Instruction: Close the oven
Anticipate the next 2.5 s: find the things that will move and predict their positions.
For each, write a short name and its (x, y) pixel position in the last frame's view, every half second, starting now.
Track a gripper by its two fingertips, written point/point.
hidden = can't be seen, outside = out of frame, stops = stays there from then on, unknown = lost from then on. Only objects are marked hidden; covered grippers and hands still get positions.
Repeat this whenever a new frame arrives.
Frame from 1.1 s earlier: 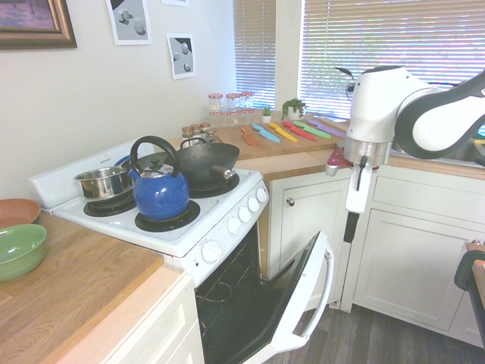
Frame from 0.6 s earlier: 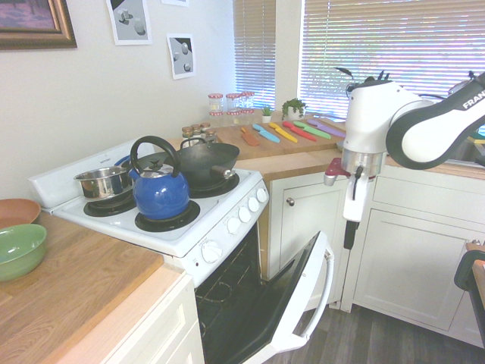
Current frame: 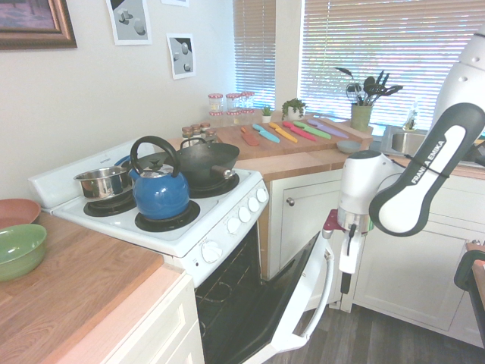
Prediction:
white oven door: (277, 309) (277, 309) (277, 309) (277, 309) (259, 311) (245, 313)
robot gripper: (344, 293)/(346, 291) (325, 306)/(327, 303) (314, 303)/(316, 300) (313, 307)/(314, 305) (285, 300)/(286, 298) (262, 295)/(264, 293)

